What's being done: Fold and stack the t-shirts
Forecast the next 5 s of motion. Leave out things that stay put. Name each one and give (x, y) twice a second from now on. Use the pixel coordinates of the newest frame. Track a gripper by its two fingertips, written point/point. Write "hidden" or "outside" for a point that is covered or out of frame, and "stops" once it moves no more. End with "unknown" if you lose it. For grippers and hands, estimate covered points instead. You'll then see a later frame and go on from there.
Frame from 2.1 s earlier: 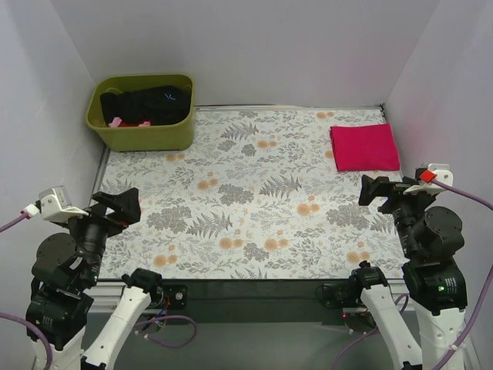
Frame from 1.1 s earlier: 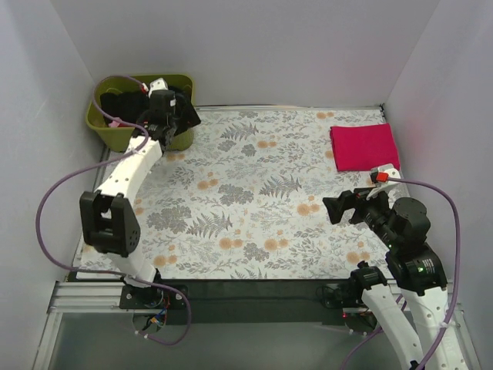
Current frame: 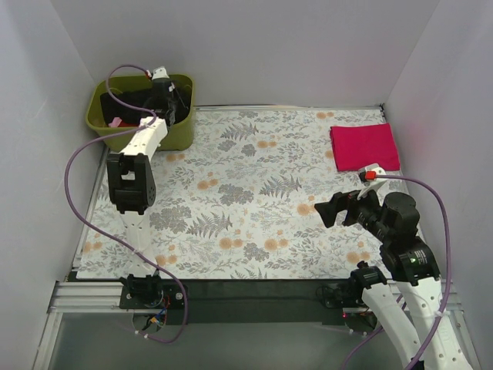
black t-shirt: (146, 106) (198, 118) (250, 129) (257, 179) (245, 196) (242, 198) (242, 198) (242, 198) (237, 191) (232, 182) (227, 174)
robot's left gripper: (185, 103)/(185, 103) (196, 37)/(196, 37) (290, 47)/(290, 47) (268, 92)/(268, 92) (170, 162)/(173, 156) (214, 184)/(224, 168) (257, 243)/(268, 235) (276, 249)/(285, 247) (275, 217)/(275, 217) (233, 101)/(233, 101) (236, 112)/(236, 112)
robot's right gripper: (316, 202)/(341, 193) (316, 202)/(340, 194) (320, 194)/(346, 187) (318, 194)/(342, 187) (299, 214)/(316, 208) (291, 226)/(306, 219) (298, 215)/(317, 211) (312, 207)/(333, 207) (304, 210)/(324, 208) (277, 202)/(292, 196) (252, 190)/(266, 181)

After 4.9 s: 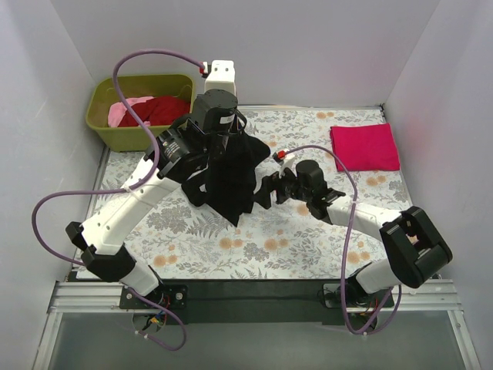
black t-shirt: (227, 174) (227, 174) (237, 146) (257, 137) (262, 149) (256, 159) (250, 168) (244, 178) (240, 184) stops
robot's left gripper: (236, 112)/(236, 112) (239, 116)/(239, 116) (204, 106)/(204, 106) (196, 90)/(196, 90) (184, 188)/(184, 188) (183, 192)/(183, 192) stops
robot's right gripper: (254, 195)/(267, 186) (244, 159)/(257, 151) (267, 139)/(267, 139) (295, 87)/(295, 87) (293, 191)/(302, 187) (309, 188)/(319, 188) (305, 182)/(315, 181) (301, 182)/(309, 180) (304, 185)/(309, 185) (303, 190)/(308, 190) (306, 193)/(308, 192)

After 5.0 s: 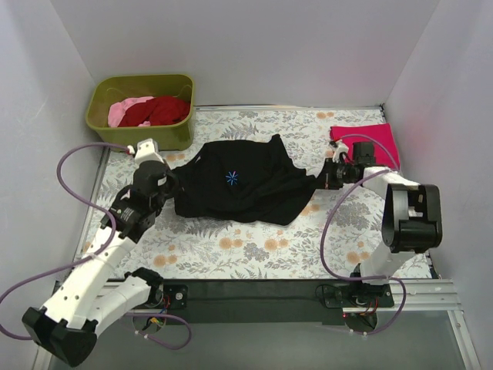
black t-shirt: (240, 183) (239, 147) (193, 123) (232, 185) (255, 212) (259, 215) stops
robot's left gripper: (182, 176)/(182, 176) (150, 62)/(150, 62) (69, 58)/(69, 58) (55, 57)/(55, 57) (181, 130)/(181, 130) (183, 135)/(183, 135) (181, 138)/(181, 138) (184, 131)/(184, 131) (186, 135)/(186, 135) (192, 135)/(198, 123) (174, 161)/(177, 153)
robot's right gripper: (311, 186)/(311, 186) (364, 78)/(364, 78) (391, 76)/(391, 76) (391, 80)/(391, 80) (355, 125)/(355, 125) (341, 145)/(341, 145) (346, 142)/(346, 142) (347, 135)/(347, 135) (346, 138)/(346, 138) (338, 126)/(344, 129) (310, 170)/(318, 171)

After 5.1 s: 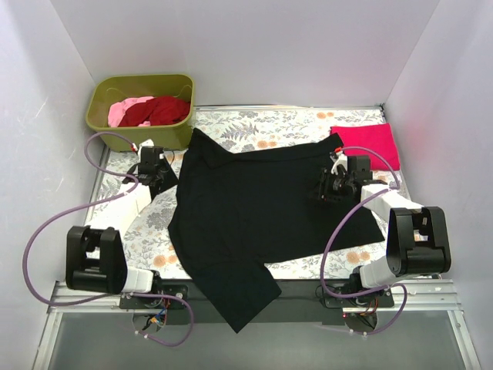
black t-shirt: (259, 217) (259, 217) (259, 217) (258, 218) (257, 218) (256, 221) (255, 225) (254, 228) (254, 228) (249, 233) (248, 234)
robot's left gripper: (175, 183)/(178, 177) (180, 190)/(182, 186) (169, 193)/(170, 193) (158, 191)/(164, 182) (187, 205)/(194, 193) (187, 222)/(194, 211) (183, 224)/(189, 214) (189, 208)/(196, 195) (179, 181)/(185, 167) (174, 182)/(181, 167) (178, 178)/(185, 163)
robot's right gripper: (308, 195)/(314, 196) (310, 205)/(313, 206) (318, 210)/(320, 211) (321, 210)/(324, 211) (314, 220)/(319, 220) (299, 245)/(306, 243) (299, 265)/(308, 264) (297, 221)/(303, 220) (236, 261)/(240, 257) (212, 286)/(214, 282) (240, 218)/(246, 213)

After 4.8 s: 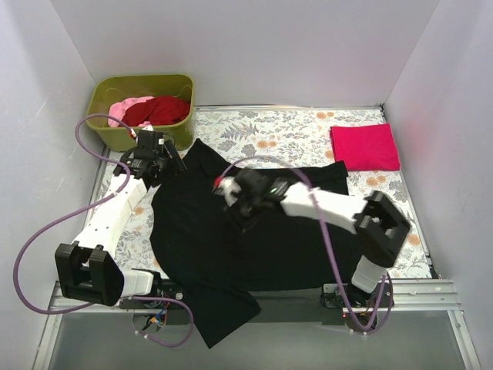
robot's left gripper: (176, 179)/(183, 164) (196, 169)/(201, 155) (207, 164)/(211, 154) (210, 172)/(214, 162) (214, 166)/(215, 164) (217, 166)/(217, 166) (217, 160)/(217, 160) (219, 159)/(219, 159) (219, 158)/(219, 158) (218, 152)/(218, 152) (216, 149)/(216, 149)
robot's right gripper: (228, 238)/(234, 232) (311, 175)/(323, 177) (314, 171)/(326, 173) (318, 171)/(329, 174) (319, 170)/(330, 173) (328, 170)/(339, 174) (343, 165)/(353, 171) (340, 168)/(347, 173) (342, 168)/(343, 169) (343, 165)/(343, 165) (350, 158)/(350, 158)

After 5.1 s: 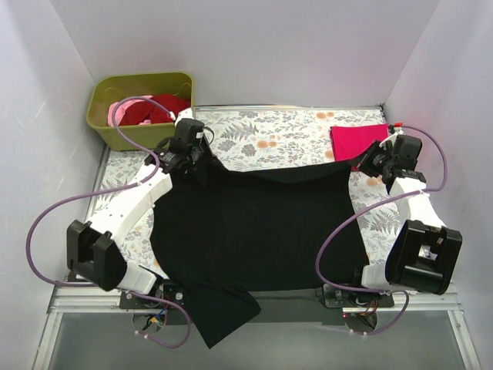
black t-shirt: (249, 234) (250, 240) stops
robot's left gripper: (217, 154)/(217, 154) (210, 186)/(210, 186) (205, 228)/(213, 211) (196, 196)/(200, 187) (198, 200)/(201, 195) (200, 204)/(202, 200) (202, 202)/(202, 202) (200, 195)/(200, 195) (204, 200)/(205, 198) (198, 201)/(198, 201) (189, 209)/(189, 209)
robot's right gripper: (351, 161)/(351, 161) (352, 177)/(352, 177) (346, 199)/(354, 204) (290, 195)/(297, 193) (277, 201)/(283, 199) stops

